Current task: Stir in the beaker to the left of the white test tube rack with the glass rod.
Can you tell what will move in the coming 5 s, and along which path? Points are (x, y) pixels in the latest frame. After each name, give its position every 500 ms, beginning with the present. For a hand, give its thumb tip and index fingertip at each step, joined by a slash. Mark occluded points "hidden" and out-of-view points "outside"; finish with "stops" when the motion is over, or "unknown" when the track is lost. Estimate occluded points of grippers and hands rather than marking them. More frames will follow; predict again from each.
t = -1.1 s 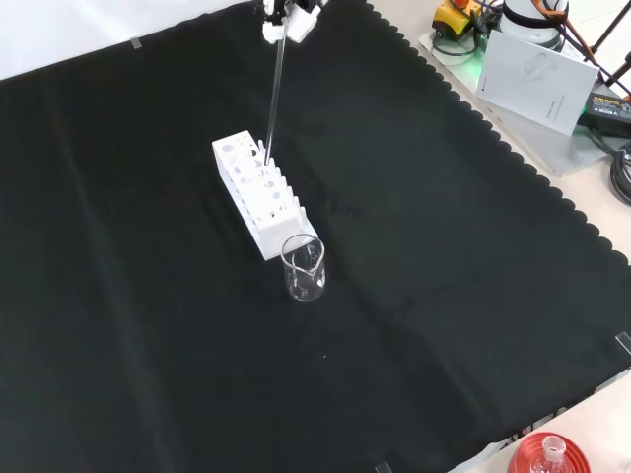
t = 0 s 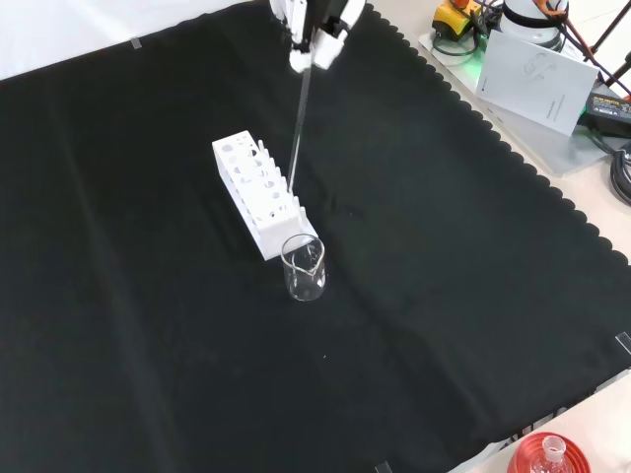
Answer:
glass rod: (302, 110) (316, 141) (323, 165) (328, 179) (309, 171) (295, 166) (296, 170) (301, 181) (303, 195) (299, 204) (296, 213)
white five-fingered robot hand: (319, 61)/(301, 63) (334, 89)/(316, 93) (341, 112)/(322, 118) (344, 127)/(325, 133) (324, 121)/(304, 126) (309, 116)/(289, 121) (310, 121)/(290, 127) (314, 135)/(294, 143) (313, 151)/(294, 159) (309, 163)/(290, 170) (305, 174)/(286, 182)

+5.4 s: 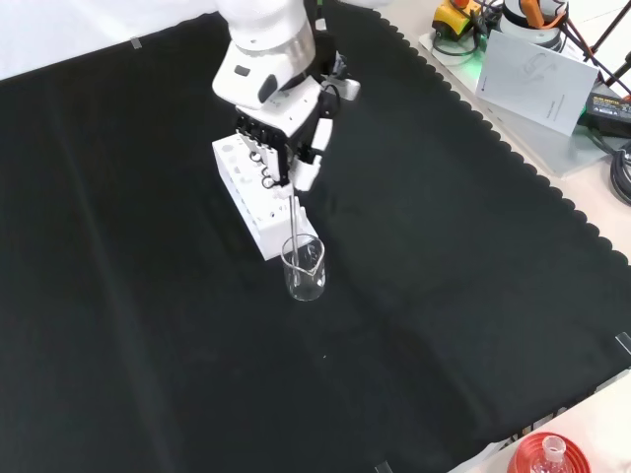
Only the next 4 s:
glass rod: (293, 220) (304, 221) (316, 221) (319, 221) (311, 220) (303, 219) (301, 218) (307, 217) (312, 214)
white five-fingered robot hand: (302, 183)/(283, 191) (315, 184)/(297, 192) (328, 184)/(310, 193) (333, 184)/(315, 193) (324, 183)/(306, 191) (315, 182)/(297, 190) (312, 180)/(294, 188) (319, 178)/(300, 186) (323, 176)/(305, 184)

